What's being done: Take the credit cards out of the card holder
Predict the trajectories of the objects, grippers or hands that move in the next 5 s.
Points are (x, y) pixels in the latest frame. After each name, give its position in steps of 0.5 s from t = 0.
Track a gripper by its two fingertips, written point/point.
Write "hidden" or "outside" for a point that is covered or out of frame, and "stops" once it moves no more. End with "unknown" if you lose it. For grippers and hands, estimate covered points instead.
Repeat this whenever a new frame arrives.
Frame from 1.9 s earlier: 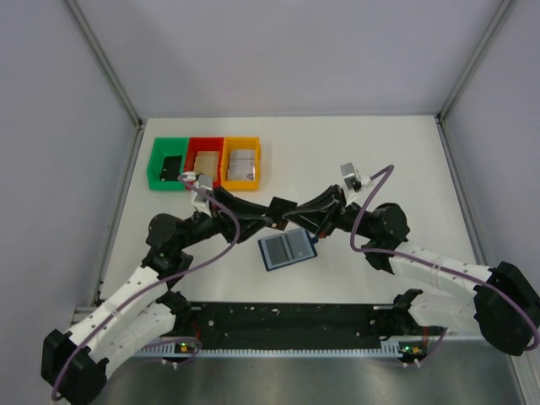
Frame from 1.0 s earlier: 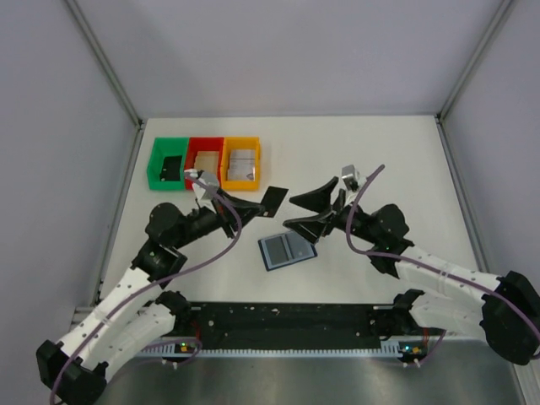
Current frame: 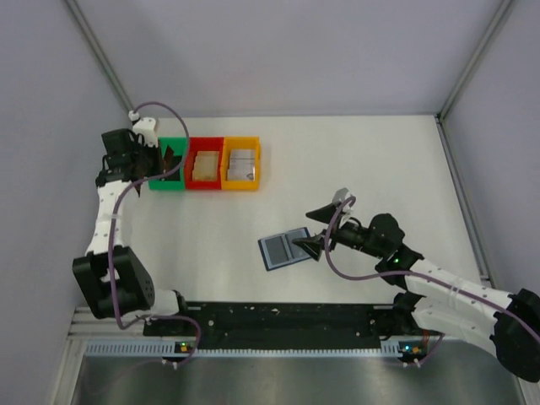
robot's left gripper: (164, 164)/(164, 164) (156, 155)/(156, 155) (164, 169)/(164, 169) (163, 170)/(163, 170) (163, 169)/(163, 169) (163, 172)/(167, 175) (145, 149)/(156, 155) (150, 145)/(171, 144) (187, 181)/(212, 180) (208, 215)/(231, 219) (208, 218)/(232, 221)
robot's right gripper: (293, 239)/(306, 215) (293, 239)/(306, 214) (293, 239)/(306, 213) (293, 240)/(306, 214) (292, 240)/(305, 214) (292, 239)/(305, 213) (292, 240)/(305, 214) (293, 234)/(308, 212) (295, 234)/(315, 220) (295, 239)/(317, 228) (297, 240)/(318, 230)

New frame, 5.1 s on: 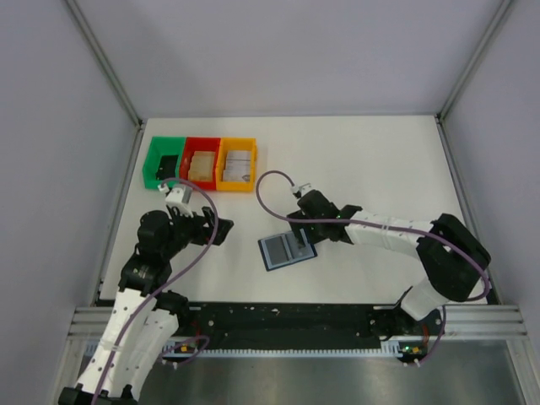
black credit card: (275, 251) (274, 251) (269, 255) (270, 255) (272, 256) (273, 256) (273, 255) (273, 255) (287, 251) stops
blue card holder: (288, 249) (286, 250) (281, 254) stops
robot's left gripper: (208, 219)/(232, 222) (208, 219)/(232, 222) (221, 222)/(241, 225) (252, 239)/(265, 238) (265, 249)/(271, 248) (270, 253)/(275, 252) (271, 254)/(276, 253) (253, 240)/(258, 238) (238, 232)/(243, 230) (262, 246)/(270, 243) (274, 253)/(282, 249)
robot's right gripper: (298, 240)/(318, 231) (294, 240)/(309, 232) (289, 243)/(302, 236) (281, 243)/(294, 236) (290, 251)/(302, 245) (288, 253)/(298, 248) (278, 252)/(285, 250) (267, 259)/(272, 257) (249, 251)/(254, 248) (290, 248)/(295, 246) (294, 246)/(297, 246)

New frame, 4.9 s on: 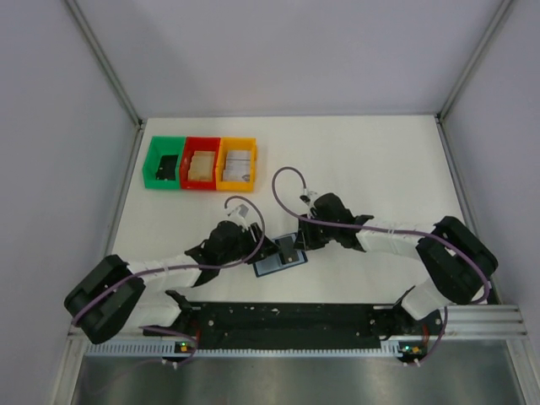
black credit card: (288, 251) (288, 251) (289, 251) (288, 251) (286, 251) (284, 252) (283, 251) (282, 250) (279, 250) (273, 251) (262, 244)
robot's left gripper: (274, 252)/(282, 249) (277, 254)/(284, 251) (281, 253)/(287, 250) (274, 253)/(283, 248) (278, 254)/(285, 250) (279, 256)/(282, 253) (278, 254)/(278, 254) (278, 252)/(278, 252) (276, 254)/(276, 254) (269, 254)/(269, 254) (257, 249)/(257, 249)

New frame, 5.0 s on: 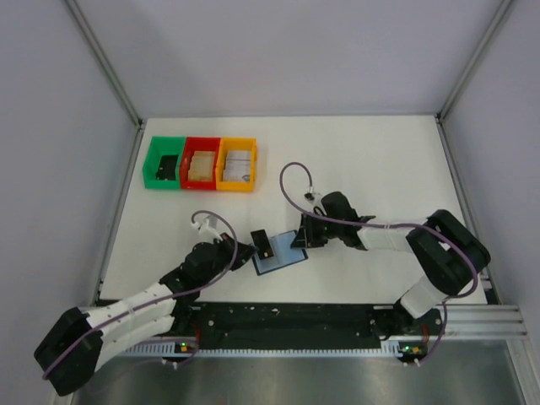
black credit card: (262, 244) (271, 248) (282, 254) (284, 254) (275, 231) (273, 222) (275, 223) (267, 213) (231, 191) (182, 169) (164, 163)
robot's left gripper: (257, 248)/(257, 248) (265, 251)/(265, 251) (278, 256)/(278, 256) (271, 245)/(277, 251) (256, 227)/(264, 234) (258, 223)/(265, 229) (265, 219)/(266, 220) (264, 216)/(264, 216) (222, 182)/(222, 182) (175, 162)/(175, 162) (150, 158)/(150, 158)
robot's right gripper: (292, 246)/(295, 245) (286, 241)/(294, 232) (285, 247)/(286, 238) (286, 249)/(286, 249) (281, 228)/(281, 228) (280, 218)/(280, 218) (281, 221)/(281, 221) (282, 227)/(283, 214) (290, 234)/(300, 216) (292, 242)/(302, 222) (293, 245)/(302, 224)

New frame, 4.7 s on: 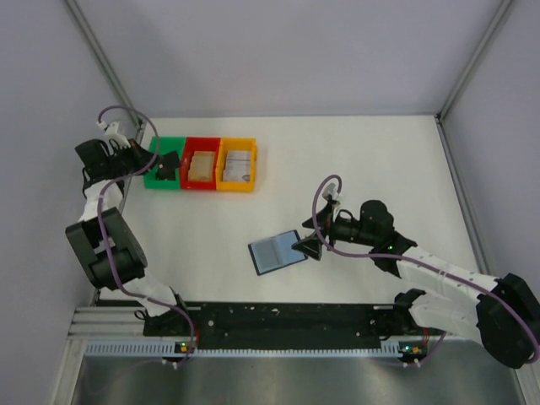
robot's left gripper: (162, 157)/(162, 157) (148, 154)/(148, 154) (165, 163)/(165, 163) (159, 161)/(166, 161) (144, 144)/(158, 145) (157, 162)/(176, 157) (175, 169)/(195, 162) (184, 170)/(204, 162) (199, 180)/(222, 175) (196, 209)/(221, 213) (197, 218)/(223, 222)
robot's right gripper: (293, 244)/(302, 225) (292, 247)/(302, 227) (291, 249)/(301, 230) (291, 249)/(301, 230) (291, 249)/(300, 230) (291, 248)/(300, 229) (291, 248)/(300, 229) (293, 249)/(303, 230) (284, 254)/(298, 235) (273, 257)/(287, 241) (264, 258)/(276, 245)

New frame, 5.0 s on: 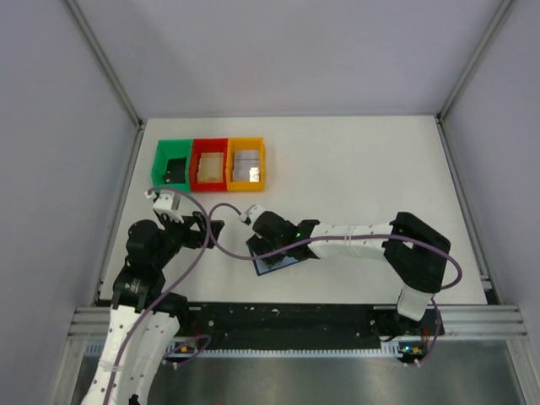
blue card holder: (278, 252) (278, 252) (278, 252) (281, 251) (284, 250) (285, 250) (285, 251) (286, 250) (288, 245) (308, 228) (326, 217)
robot's left gripper: (197, 218)/(223, 222) (196, 218)/(222, 222) (196, 218)/(222, 222) (222, 230)/(240, 229) (254, 242)/(264, 240) (258, 244)/(269, 243) (244, 241)/(258, 239) (191, 224)/(209, 220) (154, 223)/(175, 218) (150, 225)/(171, 220) (148, 227)/(173, 221)
robot's right gripper: (264, 258)/(276, 245) (263, 264)/(273, 253) (271, 254)/(271, 254) (283, 247)/(283, 247) (285, 247)/(285, 247) (287, 240)/(294, 238) (267, 253)/(275, 246) (263, 263)/(272, 254) (267, 256)/(274, 250) (296, 229)/(300, 227) (311, 203)/(327, 198)

